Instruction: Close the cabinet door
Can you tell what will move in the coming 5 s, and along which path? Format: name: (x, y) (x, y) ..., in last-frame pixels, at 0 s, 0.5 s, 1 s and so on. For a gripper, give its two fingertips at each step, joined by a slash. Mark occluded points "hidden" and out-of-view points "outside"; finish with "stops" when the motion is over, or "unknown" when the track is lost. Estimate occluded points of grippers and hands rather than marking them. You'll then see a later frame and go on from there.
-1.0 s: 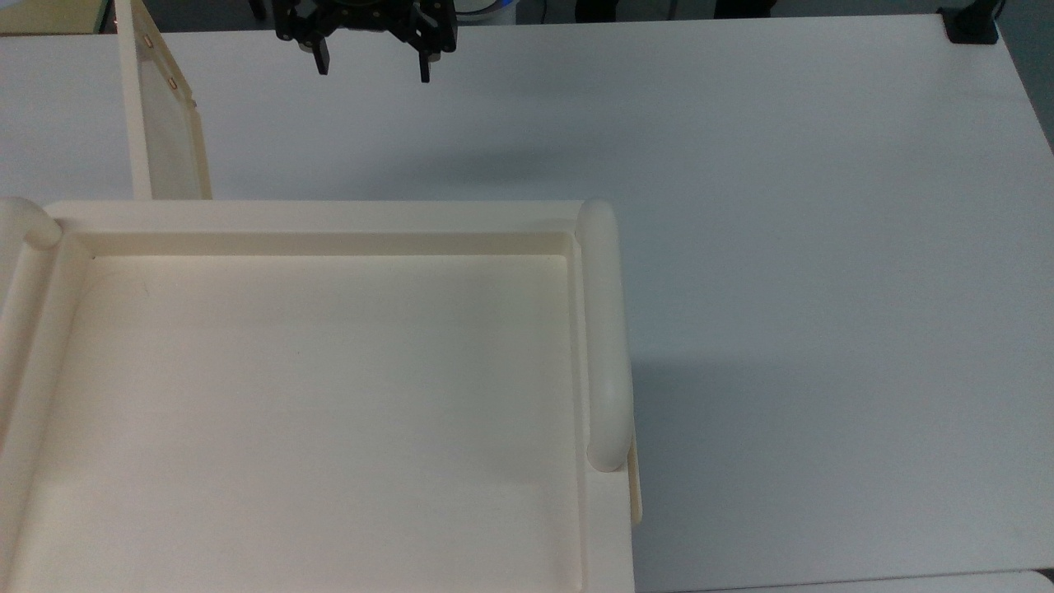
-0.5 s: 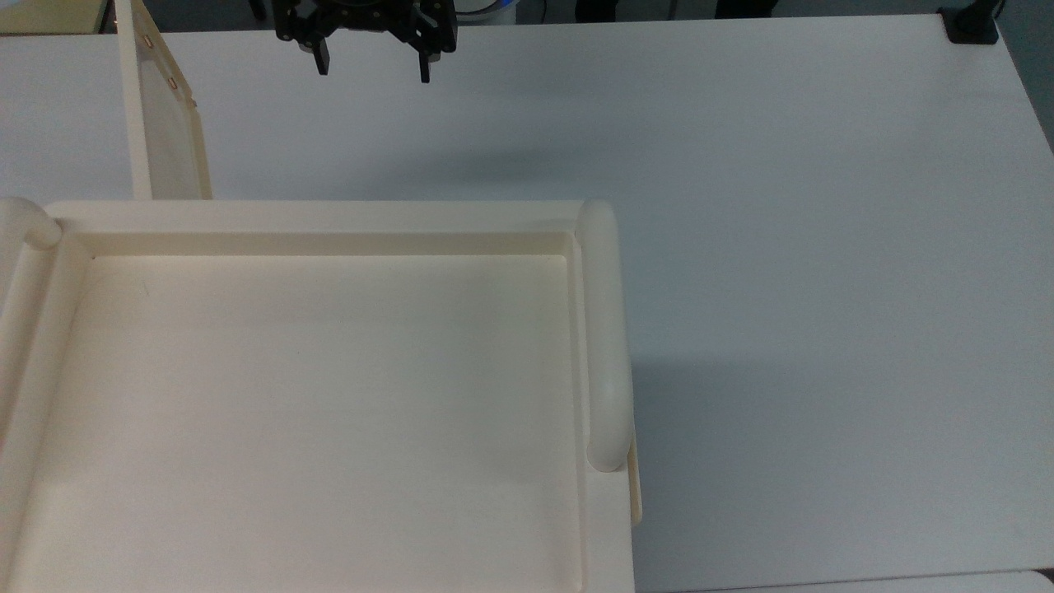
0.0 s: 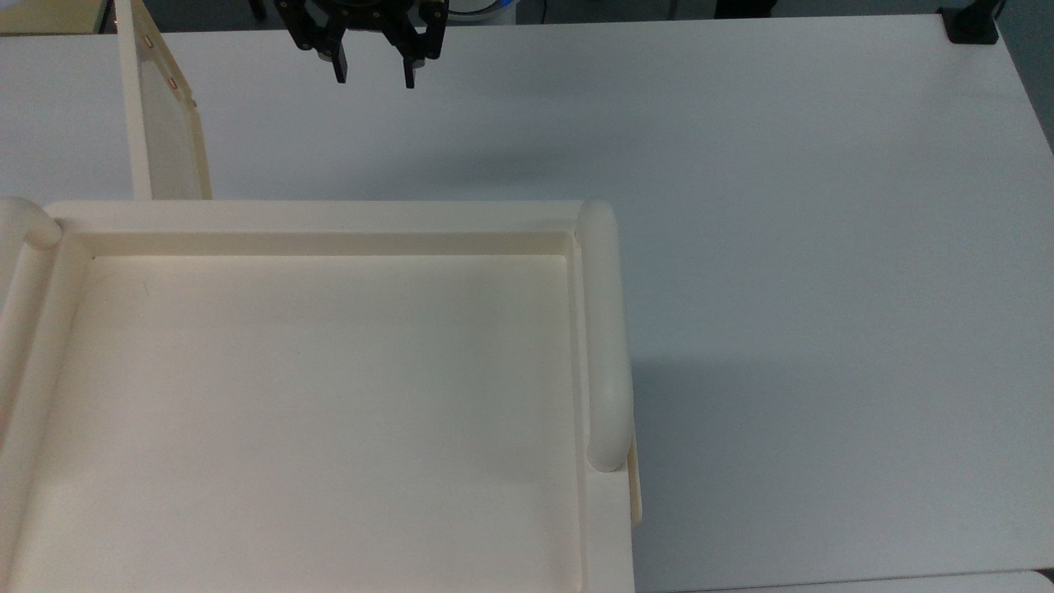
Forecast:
cream cabinet door: (168, 145) (168, 145) (168, 145) (168, 145) (168, 145) (178, 144) (235, 142) hidden hidden hidden hidden
gripper: (345, 75)/(412, 80) (378, 80)/(379, 81) (311, 48)/(312, 48) (174, 29)/(175, 29) (55, 24)/(56, 24) (83, 68)/(84, 68) (238, 104)/(239, 104) (253, 110)/(256, 110) (293, 121)/(297, 121) (344, 90)/(348, 90) (377, 77)/(383, 77)

